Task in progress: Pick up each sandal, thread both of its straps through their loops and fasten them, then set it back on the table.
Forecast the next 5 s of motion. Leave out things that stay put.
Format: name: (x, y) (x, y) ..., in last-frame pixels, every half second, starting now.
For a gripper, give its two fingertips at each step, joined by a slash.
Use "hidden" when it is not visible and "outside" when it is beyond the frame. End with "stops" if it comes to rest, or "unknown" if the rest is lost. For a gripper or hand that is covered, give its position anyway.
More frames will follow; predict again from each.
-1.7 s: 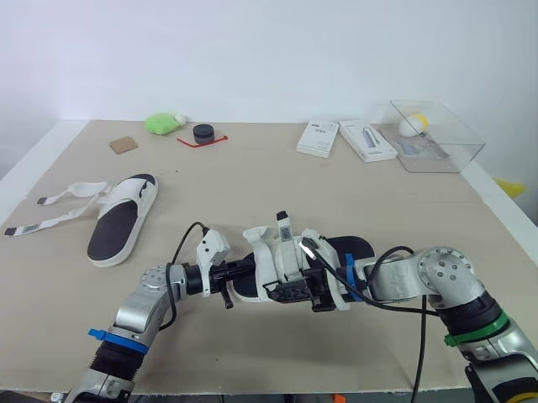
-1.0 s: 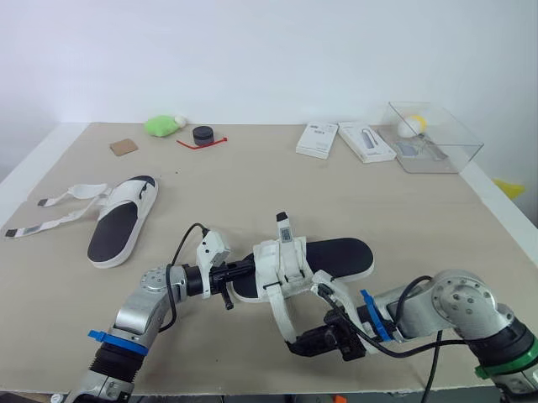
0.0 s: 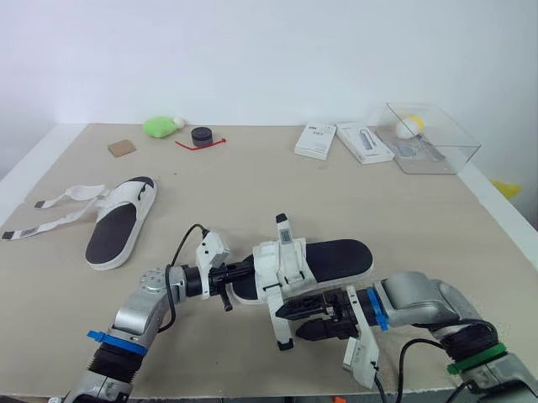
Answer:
right gripper: (275, 314)/(295, 333) (275, 308)/(287, 319) (272, 290)/(276, 294) (257, 238)/(258, 236) (258, 235)/(260, 232) (258, 233)/(260, 231) (257, 232)/(260, 229) (256, 233)/(259, 230) (256, 234)/(259, 231) (259, 238)/(263, 233) (257, 227)/(268, 209)

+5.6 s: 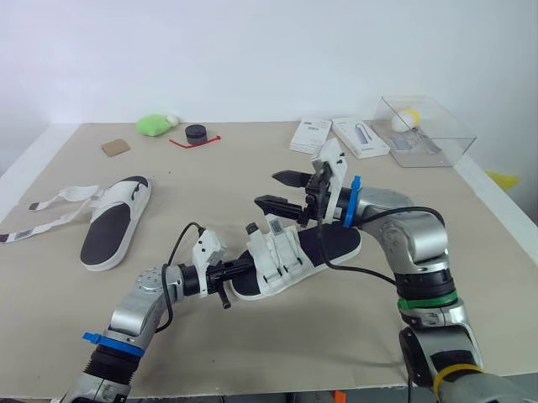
white sandal with black insole: (294, 259) (298, 263) (297, 262) (297, 258) (340, 235) (438, 221) (440, 227) stops
white sandal with black insole: (111, 218) (111, 218) (111, 218) (111, 218) (111, 218) (111, 218) (111, 218) (111, 218) (111, 218) (110, 218) (131, 210)
left gripper: (257, 262)/(256, 268) (243, 251)/(256, 270) (239, 239)/(256, 264) (242, 229)/(258, 255) (251, 217)/(268, 244) (261, 204)/(280, 230) (226, 195)/(248, 222) (146, 177)/(176, 203) (86, 178)/(118, 199) (91, 184)/(110, 196) (119, 183)/(127, 189)
right gripper: (254, 201)/(272, 175) (297, 227)/(308, 189) (304, 239)/(312, 218) (295, 241)/(300, 246) (337, 220)/(342, 225) (429, 204)/(436, 204) (393, 196)/(414, 179) (296, 192)/(313, 163) (243, 214)/(252, 181) (242, 210)/(253, 177) (256, 207)/(264, 175)

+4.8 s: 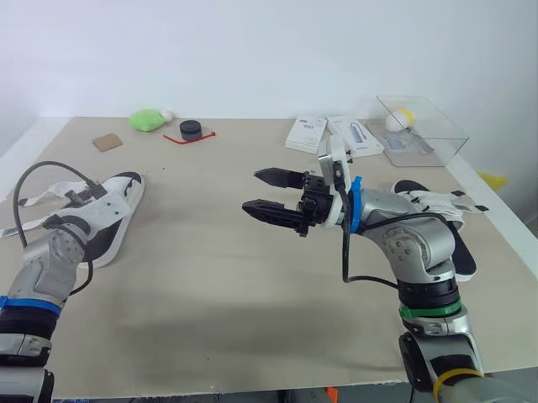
white sandal with black insole: (109, 218) (173, 194) (210, 236) (218, 252) (220, 257) (220, 260) (218, 260) (216, 260) (216, 260) (225, 247) (225, 248)
left gripper: (94, 188)/(104, 194) (169, 172)/(172, 179) (213, 218)/(215, 222) (196, 220)/(205, 231) (166, 207)/(184, 229) (158, 201)/(179, 225) (184, 203)/(197, 217) (209, 205)/(215, 210) (209, 201)/(214, 204) (234, 181)/(239, 186) (224, 227)/(225, 229)
right gripper: (241, 207)/(253, 174) (284, 208)/(286, 176) (295, 237)/(294, 200) (288, 249)/(288, 225) (279, 254)/(280, 248) (272, 257)/(274, 262) (266, 256)/(268, 261) (261, 255)/(263, 260) stops

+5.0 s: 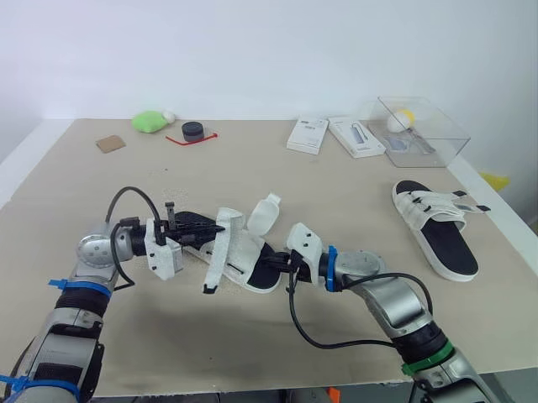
left gripper: (224, 227)/(225, 229) (216, 219)/(217, 238) (208, 211)/(208, 248) (203, 221)/(203, 262) (173, 225)/(185, 254) (200, 275)/(206, 303) (213, 281)/(217, 290) (217, 241)/(220, 240) (218, 241)/(221, 240) (217, 251)/(219, 251) (220, 256)/(223, 257)

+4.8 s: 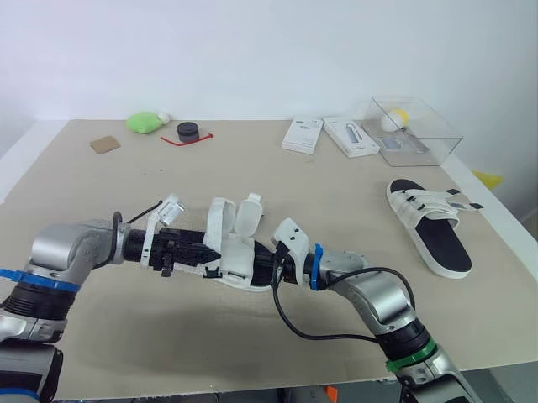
left gripper: (219, 255)/(222, 256) (222, 257)/(224, 259) (219, 250)/(220, 251) (219, 260)/(222, 261) (220, 269)/(223, 272) (221, 272)/(225, 275) (223, 252)/(227, 253) (210, 266)/(214, 272) (198, 285)/(207, 310) (209, 302)/(215, 315) (211, 320)/(214, 322)

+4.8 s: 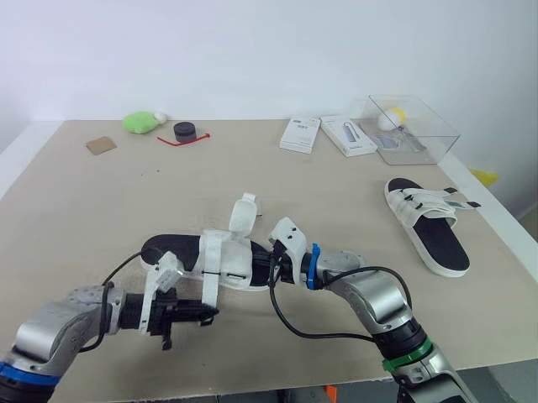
left gripper: (216, 310)/(219, 311) (204, 336)/(207, 338) (196, 305)/(196, 345) (198, 292)/(190, 333) (196, 290)/(187, 326) (199, 304)/(187, 338) (208, 314)/(201, 333) (215, 315)/(211, 326) (212, 299)/(203, 332) (218, 310)/(209, 335) (224, 329)/(220, 336)

